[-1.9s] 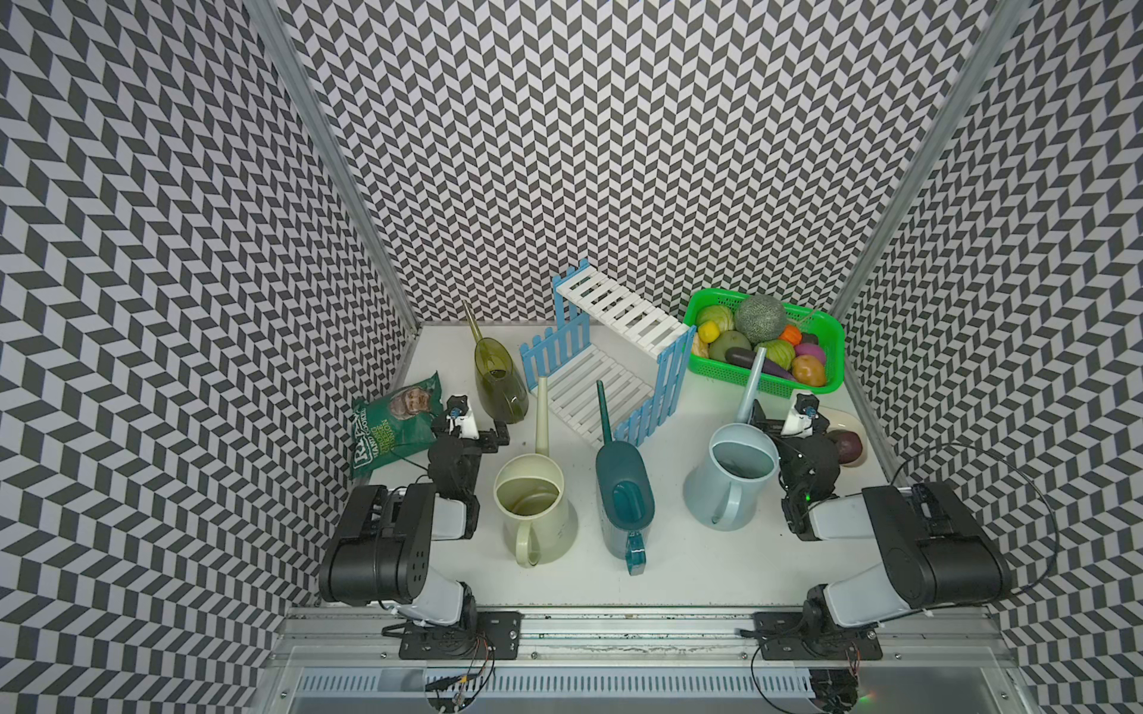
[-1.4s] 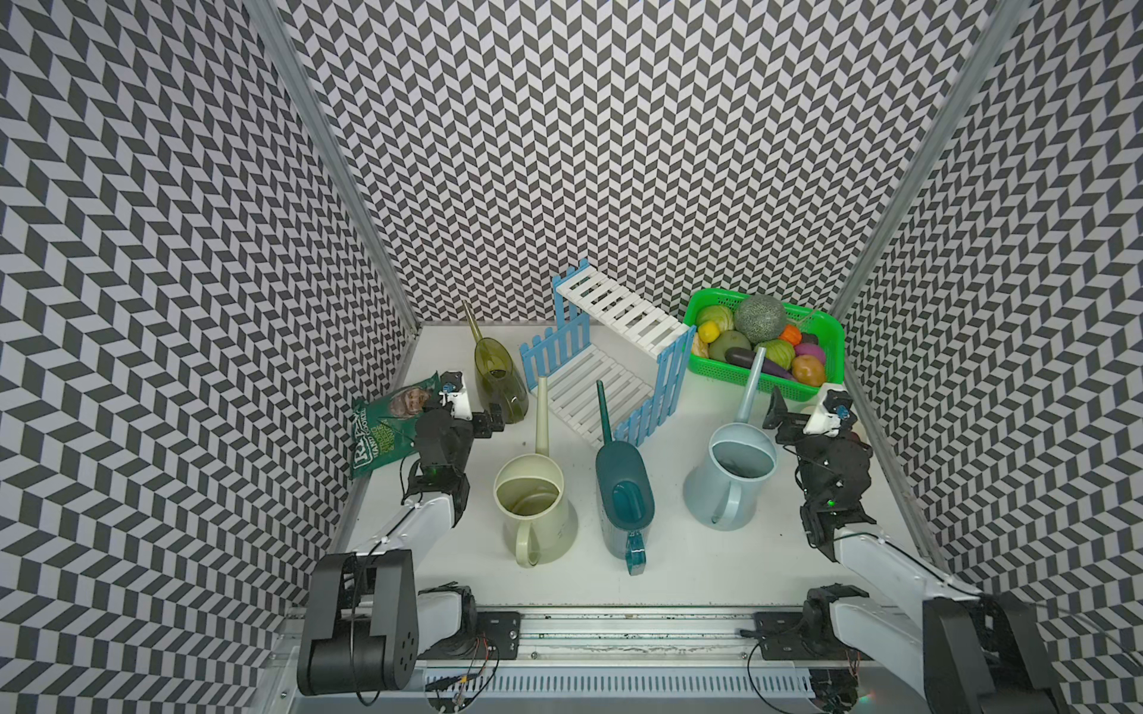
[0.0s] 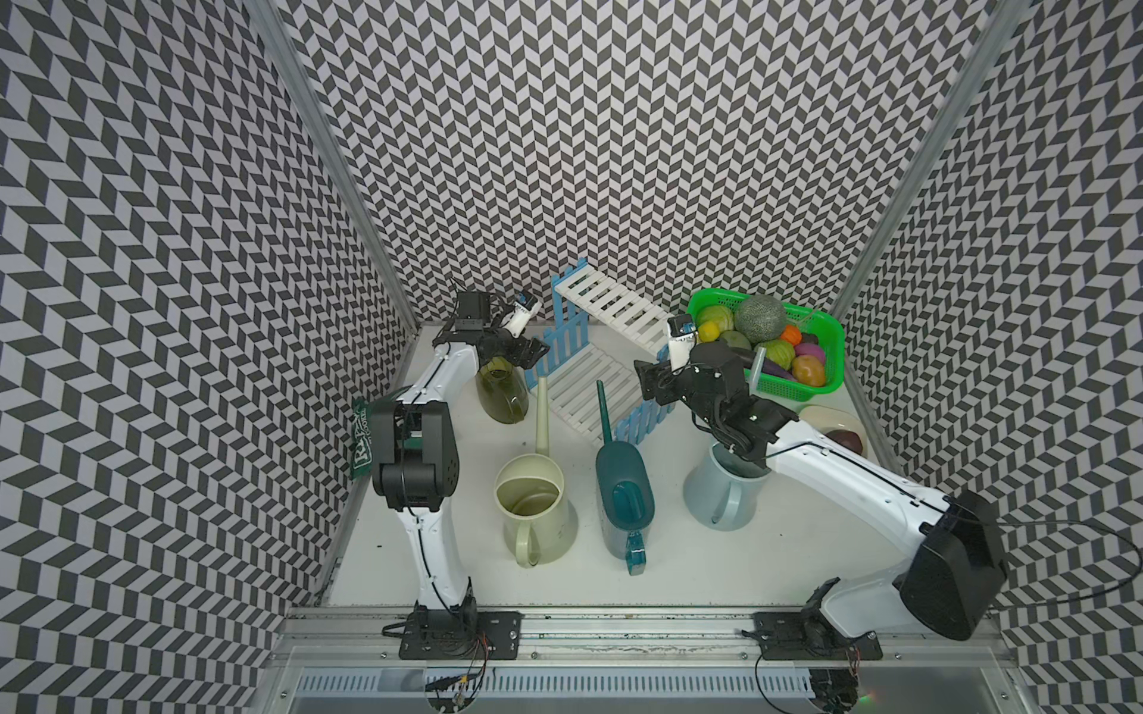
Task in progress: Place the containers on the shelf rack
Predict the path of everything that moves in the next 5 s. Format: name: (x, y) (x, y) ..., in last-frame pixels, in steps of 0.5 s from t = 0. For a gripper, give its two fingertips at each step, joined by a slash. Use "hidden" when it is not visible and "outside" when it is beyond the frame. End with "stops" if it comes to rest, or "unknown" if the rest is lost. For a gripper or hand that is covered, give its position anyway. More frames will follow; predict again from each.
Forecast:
blue and white shelf rack: (607, 353) (606, 346) (604, 338) (604, 332) stops
robot's left gripper: (523, 329)/(547, 347) (525, 327)/(547, 344) (529, 333)/(551, 348) (532, 340)/(552, 355) (535, 344)/(555, 359) (541, 347)/(561, 363) (543, 345)/(565, 363) (524, 321)/(554, 344) (497, 330)/(535, 351) (468, 367)/(511, 360) (486, 385)/(521, 374)
robot's right gripper: (635, 363)/(673, 350) (634, 341)/(664, 333) (640, 316)/(670, 309) (641, 301)/(668, 294) (640, 292)/(668, 286) (642, 285)/(671, 279) (637, 283)/(675, 275) (651, 264)/(693, 255) (659, 328)/(706, 315) (691, 367)/(740, 357) (690, 371)/(740, 362)

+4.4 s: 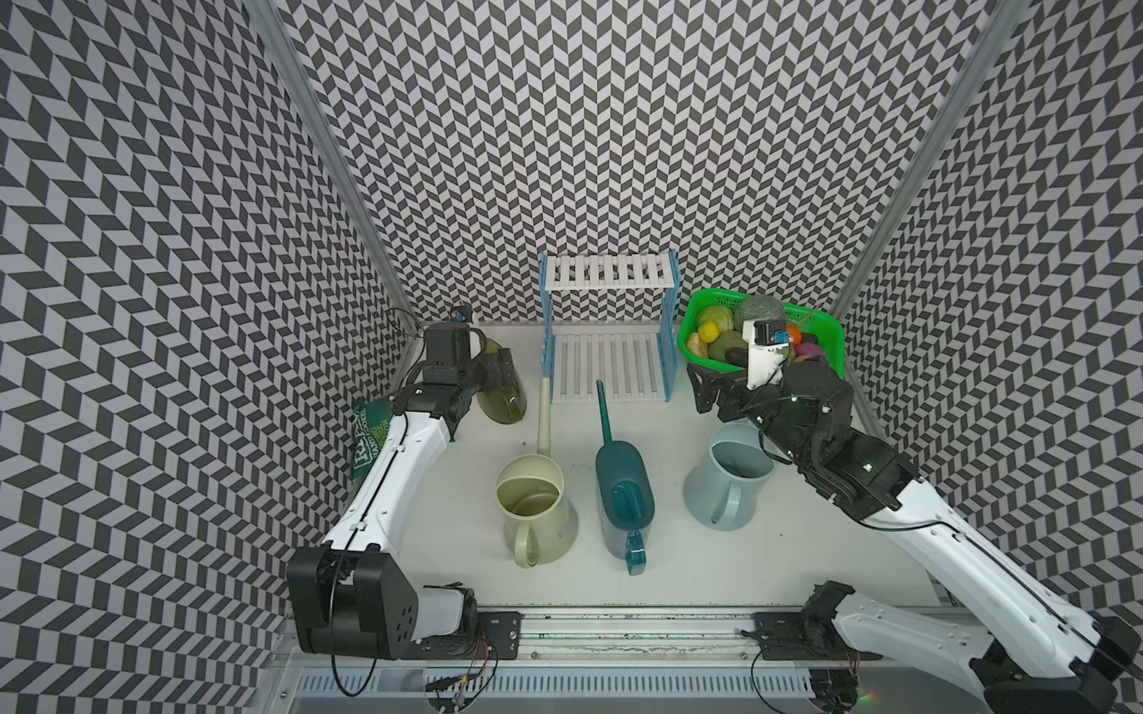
translucent olive watering can: (498, 377) (498, 377) (498, 374) (497, 371) (493, 367) (493, 366) (489, 364) (479, 345) (478, 295) (502, 264) (521, 250)
robot's left gripper: (466, 363)/(510, 358) (483, 386)/(520, 376) (496, 393)/(521, 386) (481, 397)/(499, 394) (476, 391)/(492, 390) (477, 388)/(488, 389) (472, 387)/(483, 387) (459, 370)/(471, 370) (450, 319)/(464, 320) (474, 295)/(488, 297) (494, 281)/(508, 283)
robot's right gripper: (688, 366)/(738, 356) (690, 371)/(740, 362) (690, 371)/(740, 362) (685, 374)/(734, 365) (659, 387)/(701, 366) (595, 406)/(624, 369) (598, 402)/(629, 366) (629, 369)/(671, 346) (646, 324)/(678, 323) (661, 337)/(686, 338) (663, 347)/(675, 347)

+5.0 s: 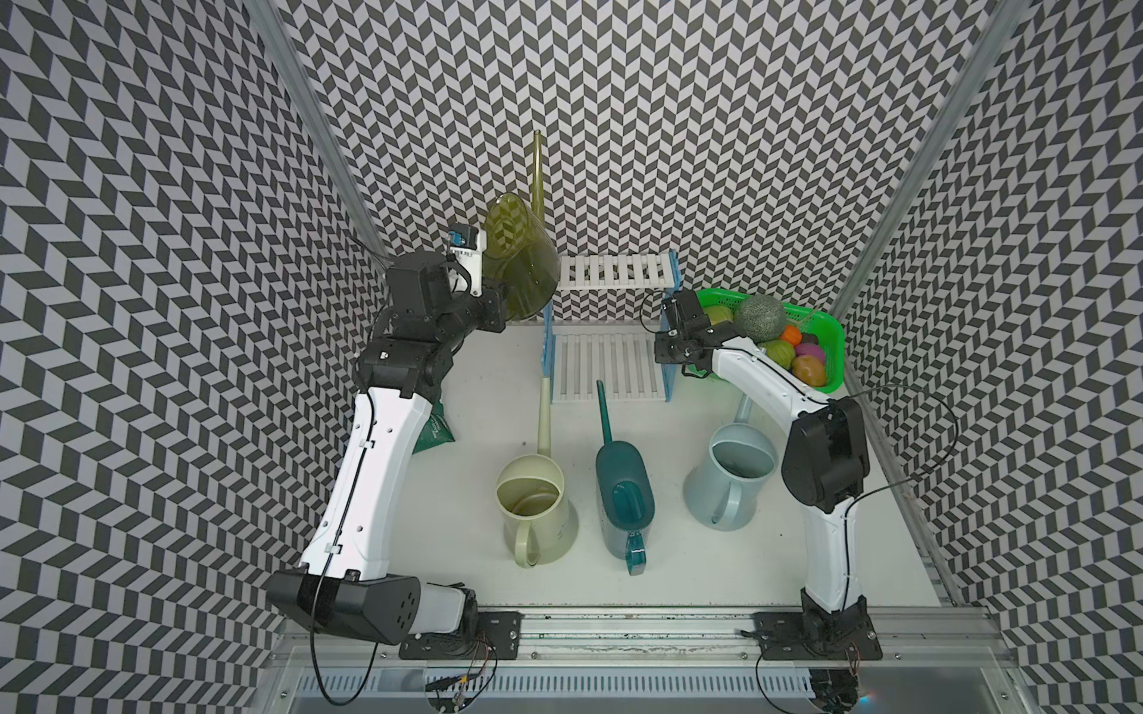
translucent olive watering can: (521, 250) (552, 241) (563, 243) stops
robot's left gripper: (494, 281)/(508, 283) (524, 272)/(537, 273) (539, 270)/(553, 272) (546, 271)/(560, 272) (551, 276)/(564, 277) (552, 271)/(565, 271) (547, 268)/(570, 268) (542, 268)/(574, 269) (510, 294)/(564, 308) (527, 330)/(576, 353) (536, 332)/(583, 358)
robot's right gripper: (663, 347)/(675, 347) (662, 350)/(666, 350) (663, 363)/(667, 363) (664, 364)/(668, 364) (664, 364)/(668, 364) (664, 365)/(668, 365) (661, 366)/(669, 366) (655, 361)/(677, 360) (664, 348)/(700, 348) (714, 402)/(755, 403) (726, 456)/(771, 459)

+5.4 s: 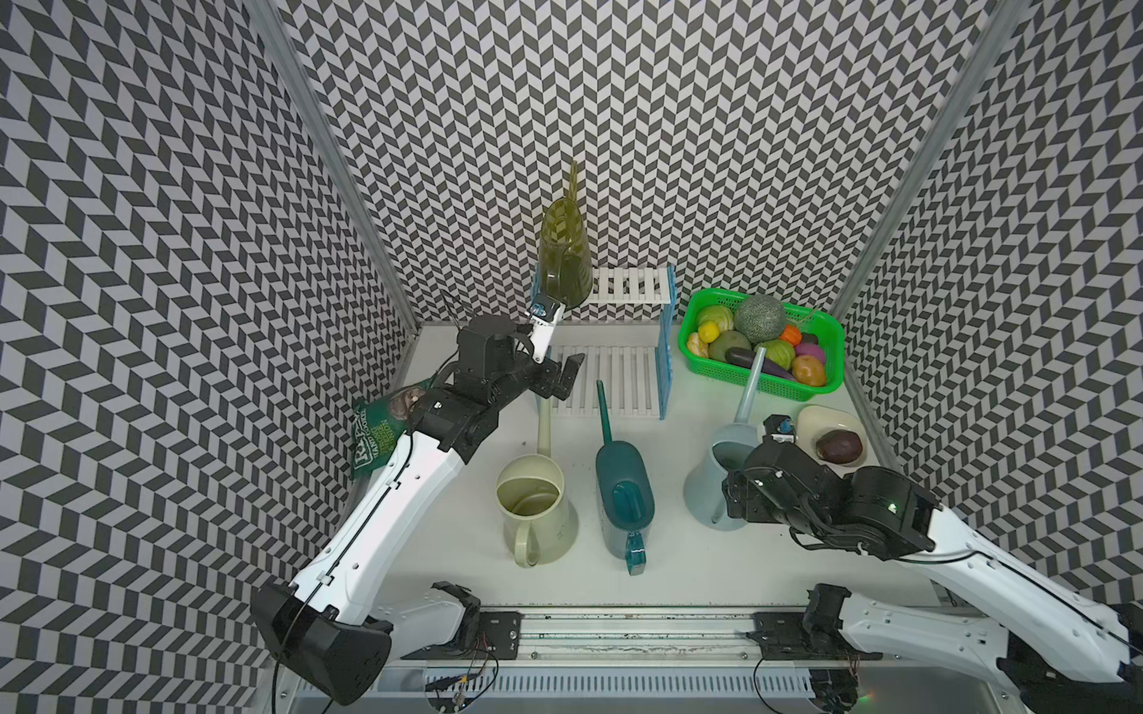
light blue watering can: (730, 468) (730, 468) (733, 454) (736, 437) (739, 428) (746, 425) (749, 424) (748, 408) (740, 346) (704, 303) (662, 266)
robot's left gripper: (535, 331)/(582, 357) (532, 332)/(579, 357) (529, 336)/(577, 361) (535, 340)/(581, 365) (580, 368)/(612, 406) (585, 371)/(614, 410) (584, 373)/(614, 412) (575, 371)/(608, 406) (544, 361)/(583, 383) (521, 353)/(565, 367) (512, 346)/(538, 352)
robot's right gripper: (723, 486)/(770, 488) (705, 503)/(743, 504) (722, 473)/(749, 478) (726, 449)/(752, 451) (734, 456)/(756, 458) (737, 456)/(748, 457) (741, 456)/(750, 457) (743, 444)/(753, 445) (745, 385)/(756, 385) (697, 314)/(709, 313) (648, 283)/(659, 281)

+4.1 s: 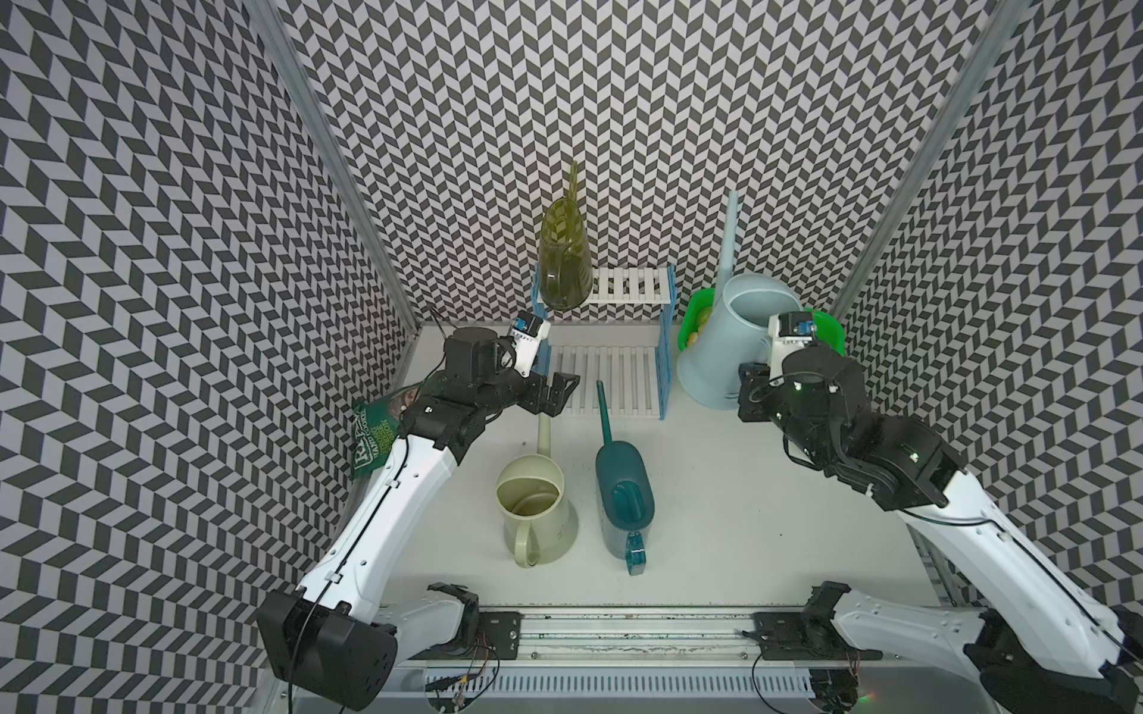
light blue watering can: (738, 332) (695, 295) (653, 259) (646, 250) stops
robot's left gripper: (537, 359)/(578, 379) (518, 352)/(559, 364) (512, 343)/(536, 349) (526, 352)/(541, 356) (533, 358)/(539, 360) (536, 359)/(538, 359) (541, 363)/(542, 363) (543, 375)/(544, 375) (537, 369)/(548, 371) (524, 358)/(538, 361) (528, 363)/(543, 365)
robot's right gripper: (740, 368)/(751, 368) (684, 305)/(695, 304) (647, 282)/(657, 281) stops

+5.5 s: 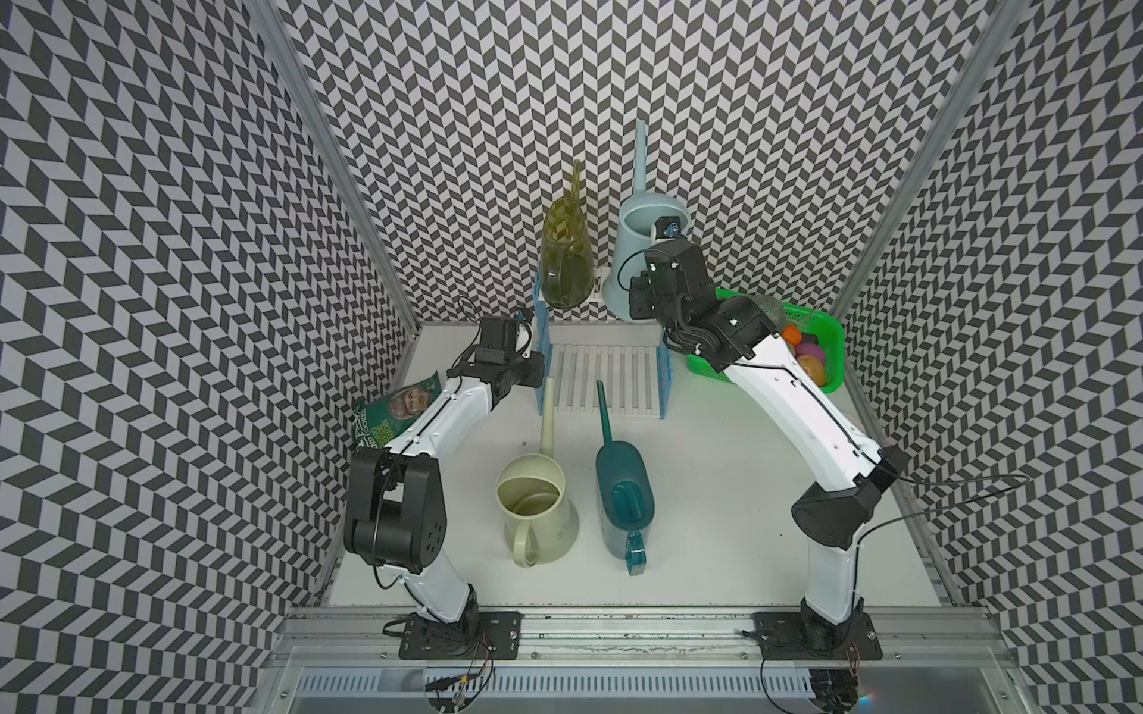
robot's left gripper: (533, 361)/(540, 362) (533, 362)/(537, 362) (535, 367)/(539, 367) (543, 372)/(548, 373) (545, 375)/(551, 375) (545, 375)/(551, 376) (545, 375)/(551, 376) (544, 375)/(557, 377) (530, 364)/(551, 368) (496, 356)/(532, 363) (490, 360)/(533, 369)
robot's right gripper: (644, 277)/(654, 277) (644, 278)/(655, 277) (646, 277)/(656, 277) (651, 276)/(661, 276) (653, 276)/(663, 276) (647, 274)/(665, 274) (641, 270)/(666, 271) (651, 251)/(689, 253) (664, 280)/(711, 279) (645, 406)/(695, 388) (644, 543)/(688, 512)

